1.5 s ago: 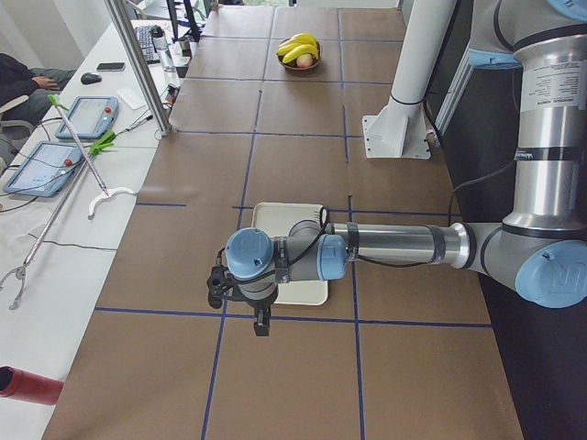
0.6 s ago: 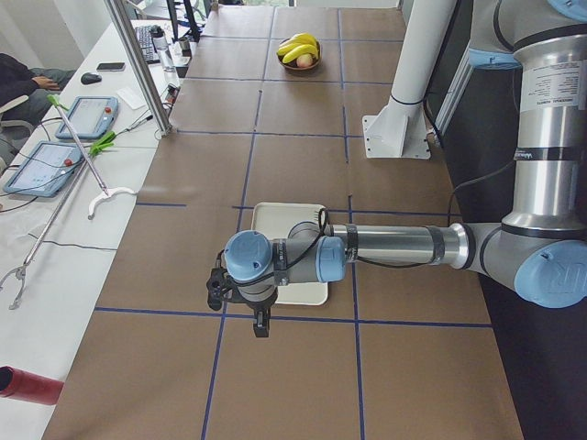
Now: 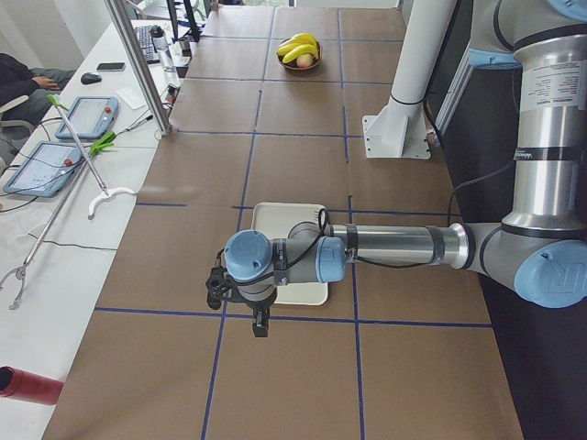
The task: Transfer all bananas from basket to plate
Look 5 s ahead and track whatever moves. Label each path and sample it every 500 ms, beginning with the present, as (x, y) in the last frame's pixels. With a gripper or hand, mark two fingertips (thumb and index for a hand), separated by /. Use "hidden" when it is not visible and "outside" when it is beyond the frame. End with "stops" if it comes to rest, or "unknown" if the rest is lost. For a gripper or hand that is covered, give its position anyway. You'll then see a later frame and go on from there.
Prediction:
yellow banana: (301, 51) (301, 51) (301, 51) (301, 51) (301, 51) (301, 51) (300, 50) (299, 49) (295, 52) (286, 62) (284, 72)
robot's left gripper: (264, 327)/(266, 292) (264, 327)/(267, 291) (265, 328)/(267, 293) (264, 328)/(267, 292) (264, 327)/(267, 292) (264, 327)/(266, 292) (263, 327)/(266, 292) (263, 326)/(265, 291) (250, 315)/(255, 280) (224, 262)/(229, 231) (226, 187)/(226, 160)
robot's right gripper: outside (290, 10)/(289, 4) (294, 27)/(293, 22) (306, 44)/(303, 38) (309, 50)/(305, 43) (309, 51)/(305, 45) (308, 51)/(306, 46) (306, 46)/(304, 44) (301, 43)/(299, 42) (286, 58)/(287, 57) (292, 73)/(292, 74)

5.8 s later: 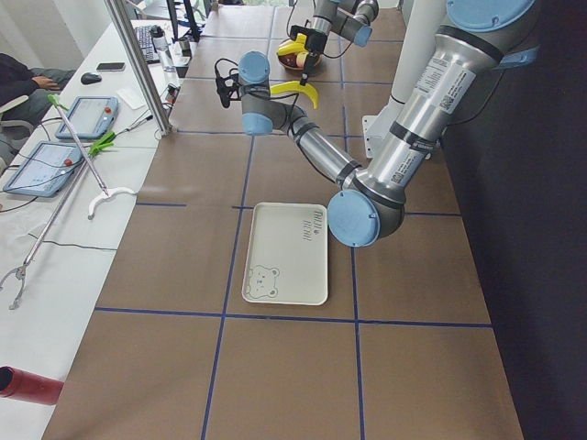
yellow banana: (296, 90) (297, 90) (298, 90) (299, 90) (292, 106) (282, 131) (271, 157) (268, 192) (270, 237) (273, 269) (275, 270)
robot's left gripper: (255, 110)/(248, 85) (270, 98)/(263, 74) (280, 96)/(273, 73) (283, 96)/(277, 74) (282, 90)/(279, 82) (281, 92)/(278, 84) (261, 129)/(259, 121) (254, 220)/(253, 211) (256, 269)/(254, 260) (260, 274)/(258, 265) (265, 274)/(262, 260)
robot's right gripper: (302, 85)/(302, 86) (304, 85)/(303, 86) (304, 85)/(304, 86) (303, 84)/(303, 86) (303, 83)/(303, 85) (304, 76)/(304, 81) (296, 70)/(297, 73) (285, 57)/(287, 56) stops

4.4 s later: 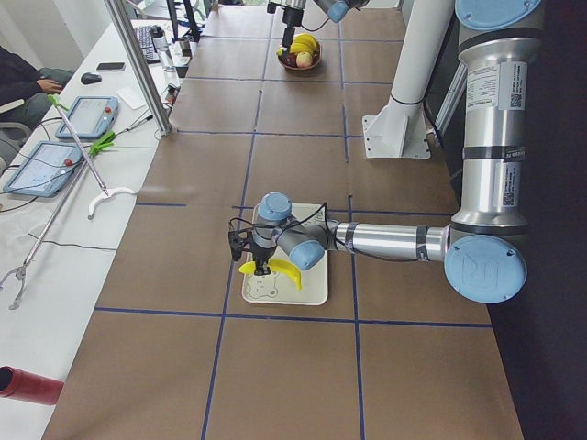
person's hand: (60, 83)/(65, 88) (60, 83)/(65, 88) (60, 83)/(65, 87) (61, 62)/(66, 67) (63, 42)/(68, 47) (66, 48)/(70, 53) (68, 61)/(72, 66) (71, 71)/(73, 75) outside outside outside
robot's left gripper: (258, 274)/(256, 265) (264, 273)/(262, 264) (263, 270)/(262, 246) (256, 263)/(259, 237) (255, 249)/(257, 223) (254, 245)/(256, 219) stops
robot's right gripper: (284, 58)/(286, 55) (284, 57)/(287, 54) (282, 52)/(285, 49) (291, 36)/(291, 30) (304, 24)/(304, 17) (305, 28)/(307, 23) (304, 30)/(307, 26) (306, 35)/(309, 31) (307, 38)/(310, 34) (309, 40)/(310, 38) (307, 33)/(308, 32)

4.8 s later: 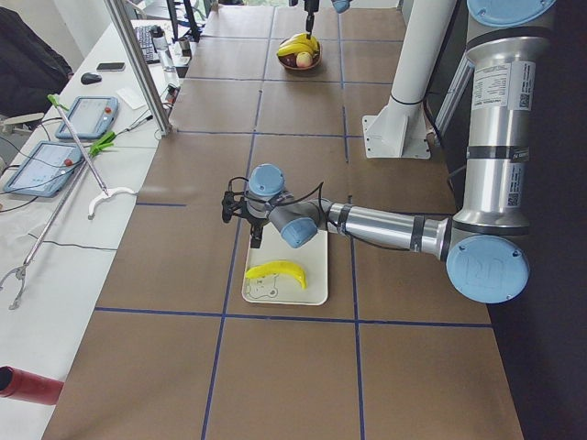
yellow banana: (302, 40) (290, 41) (279, 42) (270, 47) (275, 68) (279, 89) (279, 90) (280, 90) (281, 91) (279, 91) (278, 136)
robot's left gripper: (255, 244)/(257, 218) (254, 243)/(257, 217) (251, 223)/(254, 199) (255, 164)/(251, 141) (265, 126)/(259, 104) (270, 109)/(262, 88) (275, 100)/(267, 79) (280, 100)/(272, 79) (278, 95)/(274, 85) (272, 99)/(269, 91) (257, 138)/(254, 130)
robot's right gripper: (309, 39)/(310, 37) (303, 20)/(304, 19) (292, 20)/(292, 20) (280, 47)/(280, 47) (284, 77)/(283, 76) (292, 91)/(291, 90) (293, 91)/(292, 90) (294, 90)/(293, 89) (294, 90)/(293, 89) (297, 84)/(295, 82) (299, 70)/(298, 66)

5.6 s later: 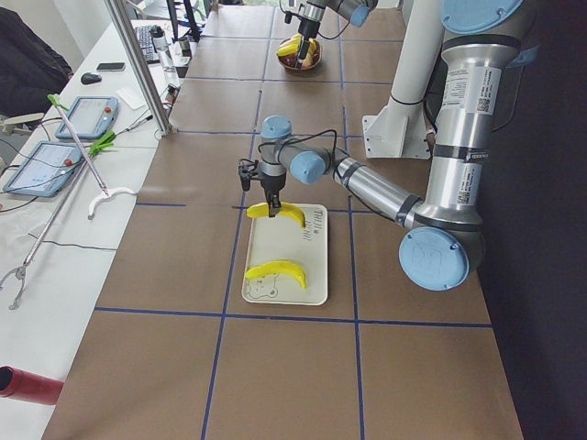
yellow banana: (277, 212) (276, 228) (275, 244) stops
robot's left gripper: (272, 217)/(270, 209) (270, 246)/(268, 239) (268, 247)/(265, 233) (271, 216)/(269, 196) (270, 200)/(269, 179) (268, 189)/(265, 169) stops
robot's right gripper: (298, 68)/(297, 64) (297, 70)/(296, 65) (296, 69)/(296, 64) (296, 64)/(294, 57) (300, 47)/(298, 40) (303, 31)/(299, 23) (303, 31)/(300, 23) (303, 35)/(302, 27) (305, 39)/(304, 32) stops

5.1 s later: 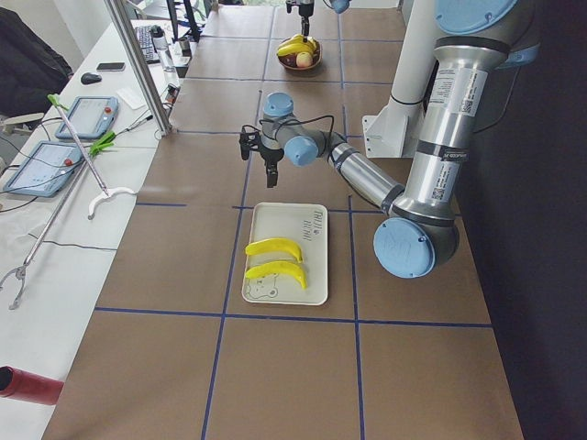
yellow banana: (298, 43) (298, 43) (298, 43) (298, 43) (298, 43) (298, 43) (298, 43) (294, 37) (286, 26) (279, 27) (278, 56)
robot's left gripper: (270, 187)/(268, 167) (270, 188)/(268, 167) (270, 187)/(268, 167) (270, 187)/(268, 167) (270, 188)/(268, 168) (270, 187)/(268, 167) (270, 187)/(268, 167) (270, 187)/(268, 167) (269, 185)/(267, 165) (269, 180)/(266, 160) (265, 161)/(261, 139)
robot's right gripper: (306, 42)/(305, 35) (306, 42)/(304, 35) (306, 42)/(304, 35) (306, 43)/(305, 36) (307, 43)/(305, 36) (307, 43)/(306, 37) (306, 44)/(306, 39) (306, 41)/(305, 38) (303, 19)/(302, 17) (284, 25)/(284, 24) (280, 61)/(281, 59)

